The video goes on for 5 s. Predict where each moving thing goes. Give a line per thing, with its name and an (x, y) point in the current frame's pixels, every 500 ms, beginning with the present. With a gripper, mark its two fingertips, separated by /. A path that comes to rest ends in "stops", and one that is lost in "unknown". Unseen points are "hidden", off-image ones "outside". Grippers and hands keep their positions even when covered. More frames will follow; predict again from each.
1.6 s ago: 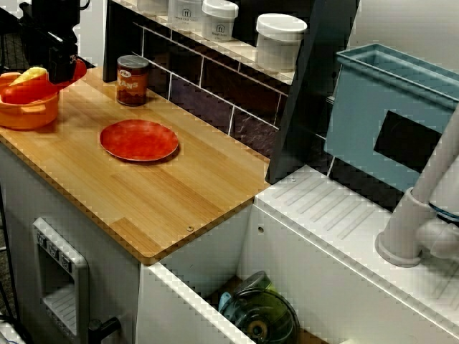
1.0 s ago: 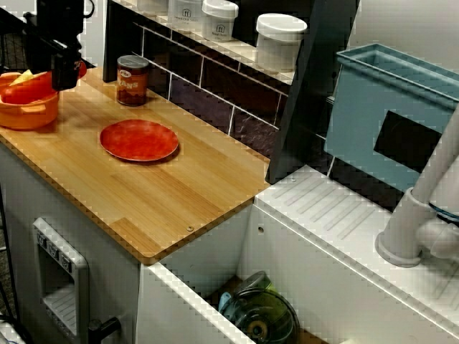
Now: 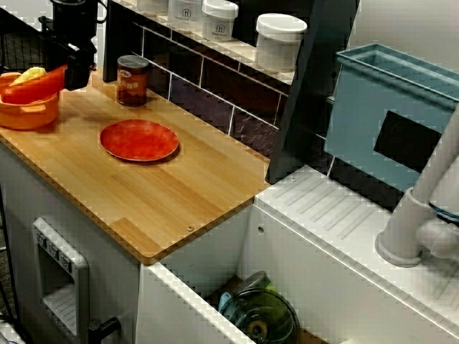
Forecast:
red toy sausage: (46, 82) (47, 67) (47, 52) (49, 78) (66, 104) (83, 128) (98, 138) (95, 137) (90, 141) stops
red plate: (139, 140) (139, 140) (139, 140) (139, 140) (139, 140) (139, 140) (139, 140) (138, 139) (132, 135) (128, 131) (128, 131)
black robot gripper: (57, 75)/(76, 88) (60, 62)/(78, 73) (62, 48)/(80, 59) (63, 72)/(82, 83) (79, 97)/(98, 107) (95, 120)/(115, 130) (108, 130)/(128, 140) (104, 128)/(127, 137) (103, 128)/(130, 136) (100, 121)/(127, 127) (89, 118)/(115, 123)

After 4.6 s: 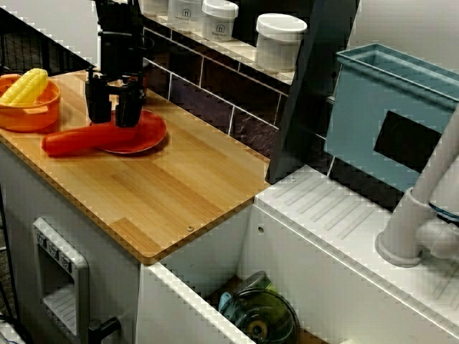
black robot gripper: (100, 121)/(126, 126) (86, 117)/(112, 122) (72, 112)/(98, 118) (58, 108)/(85, 114) (65, 116)/(87, 124) (71, 121)/(92, 130) (72, 123)/(93, 132) (70, 119)/(92, 127) (70, 110)/(91, 119) (76, 89)/(98, 98) (77, 103)/(98, 113)

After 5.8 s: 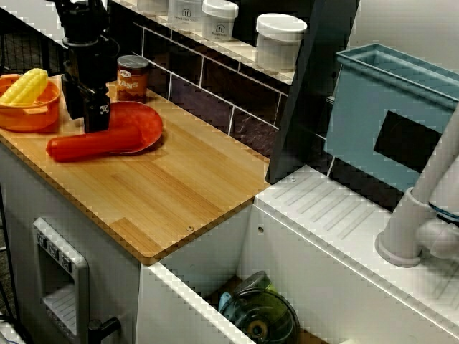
red toy sausage: (94, 143) (99, 148) (108, 166) (108, 163) (109, 160) stops
black robot gripper: (77, 117)/(96, 131) (76, 123)/(94, 136) (71, 130)/(87, 145) (69, 118)/(86, 132) (67, 106)/(85, 119) (64, 94)/(83, 106) (63, 99)/(77, 112) (63, 107)/(70, 122) (68, 110)/(69, 127) (73, 113)/(68, 132) (80, 128)/(74, 149)

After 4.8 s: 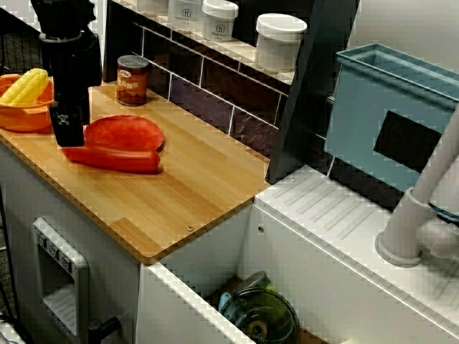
red toy sausage: (110, 156) (110, 156) (110, 156) (111, 156) (111, 157) (111, 157) (111, 155) (107, 149) (105, 160) (104, 165) (103, 170)
black robot gripper: (77, 125)/(70, 145) (84, 134)/(79, 156) (91, 139)/(86, 161) (95, 139)/(91, 161) (101, 145)/(97, 166) (102, 146)/(97, 167) (101, 147)/(98, 164) (98, 141)/(96, 155) (97, 121)/(95, 133) (95, 102)/(95, 113) (94, 103)/(94, 117)

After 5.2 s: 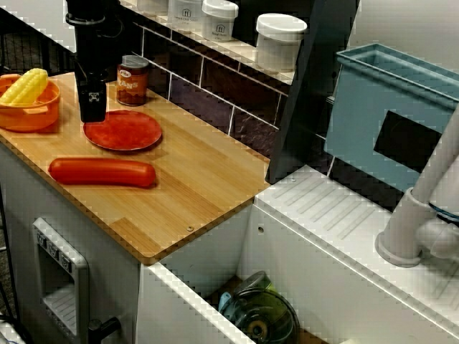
red toy sausage: (103, 172) (103, 172) (103, 172) (103, 171) (103, 170) (103, 169) (103, 169) (104, 163) (102, 158) (105, 124) (113, 97)
black robot gripper: (93, 105)/(93, 120) (87, 115)/(84, 133) (82, 124)/(79, 144) (80, 133)/(76, 154) (77, 143)/(73, 164) (82, 151)/(80, 174) (87, 158)/(89, 181) (89, 157)/(91, 172) (87, 151)/(90, 166) (87, 117)/(93, 130) (93, 91)/(102, 103)

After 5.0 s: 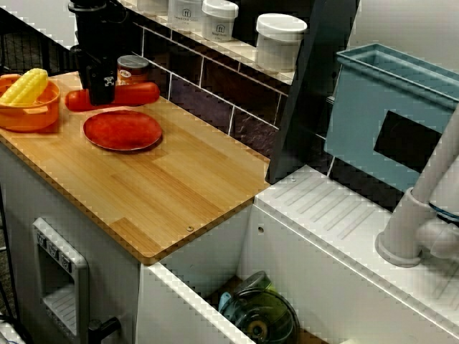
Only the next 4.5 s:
red toy sausage: (113, 97) (117, 106) (120, 115) (117, 120) (115, 124) stops
black robot gripper: (93, 91)/(102, 103) (98, 100)/(107, 113) (103, 109)/(111, 122) (99, 109)/(112, 125) (95, 107)/(110, 124) (79, 87)/(96, 102) (55, 71)/(75, 83) (40, 55)/(61, 68) (21, 59)/(44, 72) (11, 69)/(34, 82)

